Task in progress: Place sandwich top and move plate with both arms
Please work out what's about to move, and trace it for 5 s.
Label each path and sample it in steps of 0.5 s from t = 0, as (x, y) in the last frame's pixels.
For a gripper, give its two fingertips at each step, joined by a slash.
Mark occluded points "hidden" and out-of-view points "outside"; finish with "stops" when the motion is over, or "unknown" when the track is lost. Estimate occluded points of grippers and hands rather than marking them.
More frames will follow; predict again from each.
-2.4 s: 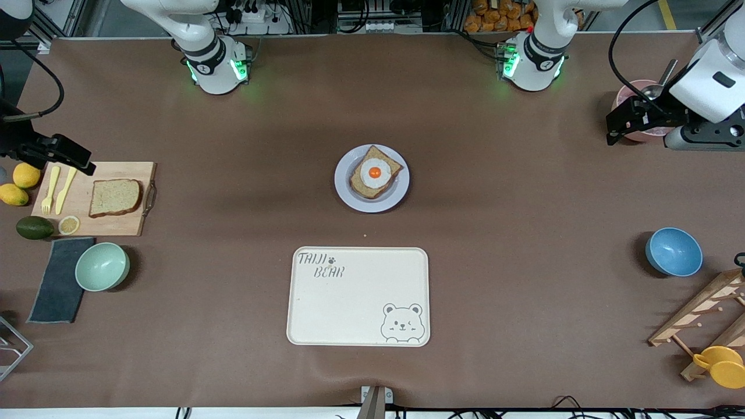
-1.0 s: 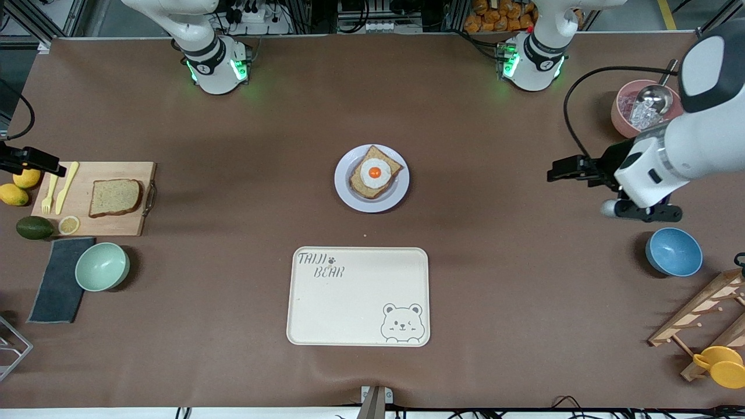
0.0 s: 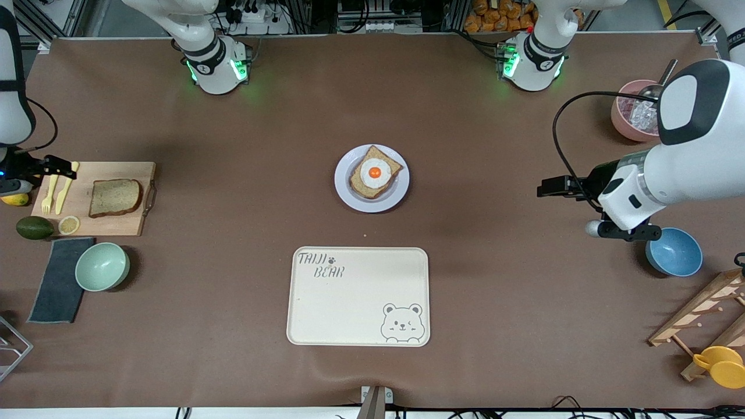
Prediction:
plain bread slice: (115, 197) (115, 197) (115, 197) (115, 197) (118, 202) (121, 207) (147, 198) (198, 196) (253, 205) (312, 202) (342, 188)
robot's left gripper: (539, 193)/(575, 196) (518, 229)/(553, 231) (519, 264)/(552, 264) (528, 267)/(562, 267) (543, 222)/(580, 223) (569, 181)/(607, 182) (576, 163)/(615, 163) (554, 190)/(592, 192) (502, 203)/(530, 205) (448, 201)/(471, 207) (434, 185)/(453, 194)
robot's right gripper: (40, 182)/(73, 176) (70, 196)/(95, 188) (77, 199)/(97, 192) (94, 203)/(105, 198) (93, 205)/(101, 202) (93, 209)/(95, 208) (115, 202)/(117, 201) (171, 197)/(174, 197) (226, 207)/(228, 207) (288, 203)/(290, 203) (320, 185)/(322, 185)

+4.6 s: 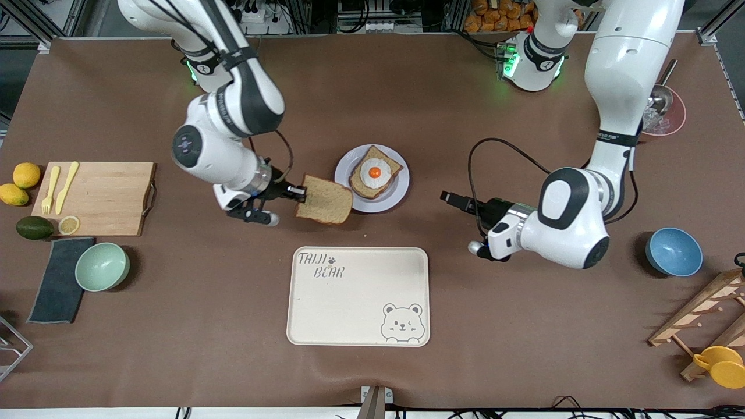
plain bread slice: (325, 200) (346, 185) (364, 174) (369, 171) (371, 172) (369, 173) (369, 173) (368, 173) (367, 181) (367, 203) (364, 227)
white round plate: (371, 178) (371, 178) (371, 178) (371, 178) (371, 178) (371, 178) (371, 178) (371, 178) (372, 186) (372, 206) (369, 228)
toasted bread slice: (376, 172) (376, 172) (376, 172) (376, 172) (376, 172) (376, 172) (376, 172) (376, 172) (376, 180) (376, 199) (371, 221)
robot's left gripper: (442, 195)/(463, 202) (437, 188)/(455, 197) (431, 192)/(448, 199) (407, 186)/(423, 194) (402, 182)/(417, 191) (394, 179)/(408, 189) (393, 178)/(406, 188) (396, 182)/(399, 185) (396, 183)/(397, 184) (397, 201)/(398, 201) (399, 223)/(399, 223)
robot's right gripper: (301, 198)/(304, 199) (329, 181)/(331, 181) (342, 171)/(344, 171) (350, 167)/(352, 167) (343, 169)/(357, 169) (322, 175)/(348, 179) (257, 184)/(284, 191) (189, 187)/(215, 194) (139, 184)/(166, 190) (91, 186)/(122, 189) (55, 167)/(92, 167)

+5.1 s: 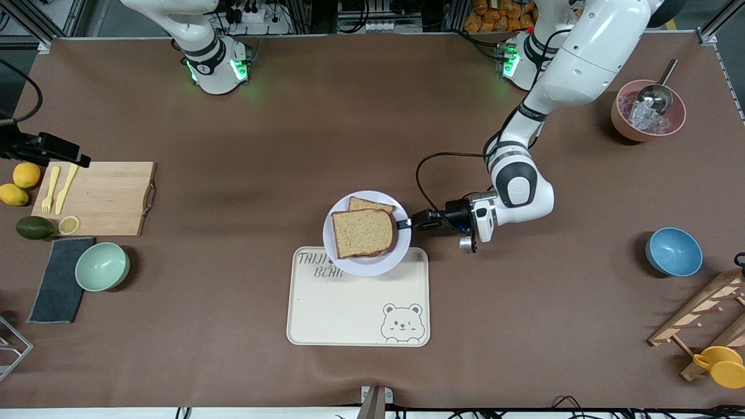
plain bread slice: (362, 233) (356, 264) (355, 288) (356, 295) (357, 302) stops
white round plate: (367, 233) (361, 264) (360, 287) (361, 294) (362, 302) stops
toasted bread slice: (369, 226) (362, 256) (360, 280) (362, 286) (364, 293) stops
robot's left gripper: (397, 227)/(397, 227) (391, 254)/(392, 254) (391, 280)/(392, 280) (389, 285)/(389, 285) (391, 291)/(394, 292) (403, 296)/(409, 297) (418, 297)/(427, 298) (447, 298)/(467, 303) (502, 283)/(531, 295) (561, 236)/(599, 244) (571, 186)/(614, 184)
robot's right gripper: (50, 162)/(87, 163) (34, 146)/(75, 150) (27, 150)/(70, 154) (21, 150)/(66, 154) (20, 150)/(65, 154) (23, 150)/(68, 154) (26, 152)/(71, 156) (23, 153)/(68, 157) (28, 156)/(73, 159) stops

